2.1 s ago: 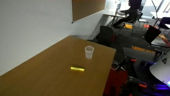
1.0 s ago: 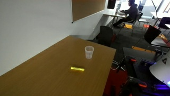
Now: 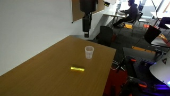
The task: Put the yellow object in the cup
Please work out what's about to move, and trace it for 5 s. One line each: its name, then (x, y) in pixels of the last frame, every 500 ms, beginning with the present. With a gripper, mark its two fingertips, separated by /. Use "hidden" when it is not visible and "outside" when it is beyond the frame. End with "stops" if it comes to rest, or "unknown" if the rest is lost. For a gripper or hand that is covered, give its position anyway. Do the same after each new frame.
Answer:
gripper: (88, 29)/(86, 37) (90, 39)/(88, 48) (90, 40)/(88, 49) (86, 48)/(85, 57) (84, 55)/(82, 63) (81, 58)/(78, 65) (78, 61)/(75, 68) (76, 63)/(73, 70) (76, 65)/(73, 72) (74, 67)/(73, 70) (72, 67)/(72, 69)

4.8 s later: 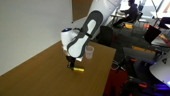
yellow highlighter: (77, 69) (75, 65) (74, 60) (74, 55) (75, 51) (78, 46) (82, 42) (83, 41) (84, 41) (87, 41) (89, 42)
gripper: (73, 68)/(73, 69) (70, 64)/(69, 65) (68, 56)/(67, 58) (70, 51)/(69, 53) (73, 47)/(71, 48) (78, 41)/(76, 42) (83, 37)/(81, 37) (84, 36)/(82, 36) (85, 36)/(83, 36) (89, 36)/(87, 36) (92, 36)/(90, 35)

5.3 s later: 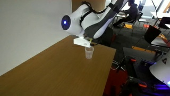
yellow highlighter: (90, 43) (89, 46) (88, 49) (89, 50) (89, 52) stops
gripper: (93, 36)/(91, 36) (91, 37)/(89, 37) (90, 39)/(88, 39) (90, 41)/(88, 40) (92, 42)/(88, 41) (93, 41)/(85, 40) (91, 40)/(81, 38) (85, 39)/(74, 39) (82, 39)/(70, 41) (81, 46)/(69, 50) (84, 49)/(75, 56)

